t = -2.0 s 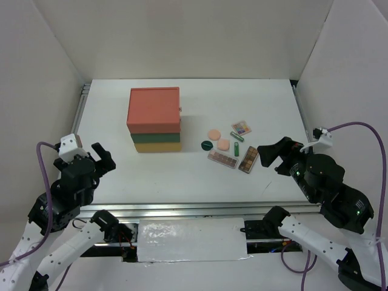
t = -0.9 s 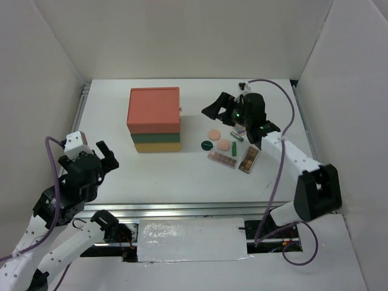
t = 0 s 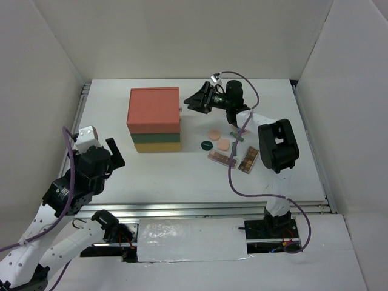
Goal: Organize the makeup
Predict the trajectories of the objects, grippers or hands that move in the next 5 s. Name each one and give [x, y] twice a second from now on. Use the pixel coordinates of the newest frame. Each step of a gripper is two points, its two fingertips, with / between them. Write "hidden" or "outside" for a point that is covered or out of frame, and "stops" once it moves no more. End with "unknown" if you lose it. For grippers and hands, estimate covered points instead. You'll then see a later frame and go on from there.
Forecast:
red drawer: [156, 111] [156, 111] [156, 111] [156, 111] [156, 111] [162, 111] [172, 111] stops
green lip balm tube: [235, 149] [235, 149] [235, 149] [235, 149] [235, 149] [235, 149] [235, 149] [235, 149] [235, 149] [235, 149] [232, 140]
robot's right gripper: [184, 102]/[188, 107] [179, 106]/[181, 109] [179, 104]/[180, 107] [179, 107]/[180, 110] [180, 109]/[180, 110] [186, 108]/[186, 110] [198, 107]/[199, 111] [222, 103]/[227, 112] [233, 137]/[243, 141] [233, 152]/[241, 154] [235, 152]/[239, 152]

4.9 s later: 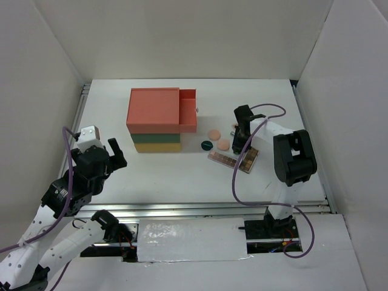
green lip balm tube: [235, 149] [219, 112] [193, 96] [187, 108] [186, 111] [186, 106] [185, 101] stops
green lip balm tube: [237, 136] [237, 136] [237, 136] [237, 136] [237, 136] [237, 136] [237, 136] [236, 138] [233, 136] [229, 123] [197, 106]
robot's right gripper: [235, 152]/[239, 153] [223, 122]/[227, 122] [187, 99]/[190, 99] [183, 98]/[201, 102] [228, 116]/[244, 117] [235, 136]/[247, 136] [233, 136]/[243, 135] [232, 140]/[240, 140] [233, 141]/[236, 141] [230, 127]/[233, 127] [191, 97]/[194, 98]

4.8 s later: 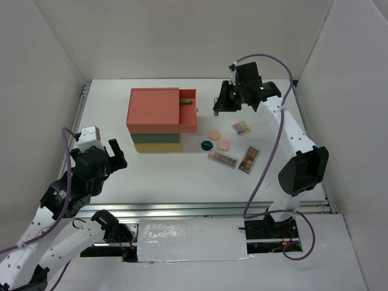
green lip balm tube: [216, 107] [178, 106] [154, 102] [141, 94] [139, 93] hidden hidden [140, 94] [165, 92] [185, 102] [187, 117]
robot's left gripper: [98, 157]/[122, 152] [98, 157]/[122, 152] [98, 157]/[122, 151] [99, 130]/[124, 122] [110, 81]/[133, 77] [129, 85]/[146, 87] [134, 92]/[145, 93] [138, 93]/[143, 94] [164, 84]/[168, 83] [184, 100]/[188, 98] [175, 99]/[194, 94]
robot's right gripper: [214, 109]/[218, 110] [177, 102]/[184, 104] [185, 94]/[195, 97] [195, 107]/[215, 110] [205, 121]/[224, 122] [203, 135]/[220, 134] [205, 135]/[222, 133] [206, 133]/[223, 131] [210, 128]/[228, 127] stops

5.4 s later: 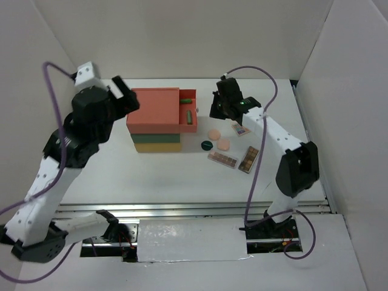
red drawer: [172, 111] [169, 111] [157, 111] [155, 111] stops
robot's left gripper: [112, 102]/[136, 93] [101, 147]/[125, 142] [100, 148]/[124, 143] [101, 148]/[125, 143] stops
robot's right gripper: [211, 114]/[211, 114] [195, 101]/[195, 101] [182, 106]/[182, 106] [181, 114]/[188, 116] [182, 117]/[189, 122] [180, 120]/[184, 125] [180, 120]/[181, 122] [181, 120]/[182, 121] [186, 117]/[187, 121] [179, 119]/[181, 122] [176, 118]/[177, 120]

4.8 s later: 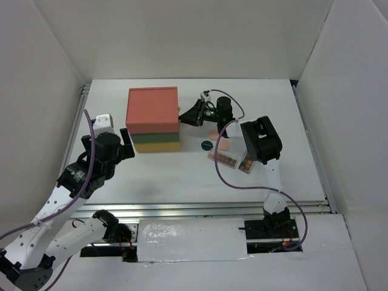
green drawer: [156, 121] [152, 121] [159, 121] [170, 121] [174, 121] stops
robot's right gripper: [179, 118]/[180, 120] [175, 119]/[175, 120] [180, 118]/[181, 120] [194, 117]/[194, 119] [199, 114]/[201, 122] [212, 107]/[219, 115] [221, 138]/[238, 141] [216, 156]/[235, 153] [217, 161]/[233, 152] [214, 158]/[229, 149] [211, 135]/[224, 132]

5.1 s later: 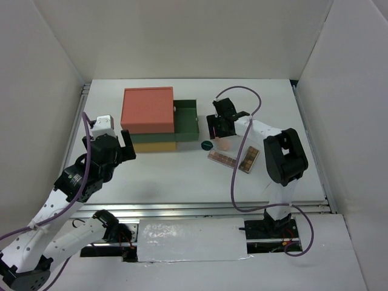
squarish peach makeup puff: [223, 145] [223, 145] [223, 143] [198, 121] [188, 122] stops
round peach makeup puff: [214, 135] [214, 135] [214, 135] [214, 135] [214, 135] [214, 135] [213, 133] [210, 125] [207, 116] [193, 125] [185, 132]
robot's right gripper: [212, 137]/[225, 135] [219, 144]/[230, 143] [223, 142]/[225, 142] [211, 115]/[213, 115] [179, 108]/[187, 108] [202, 116]/[221, 117] [210, 129]/[223, 131] [211, 134]/[215, 134] [209, 115]/[214, 116] [180, 116]/[198, 118] [214, 127]/[229, 131]

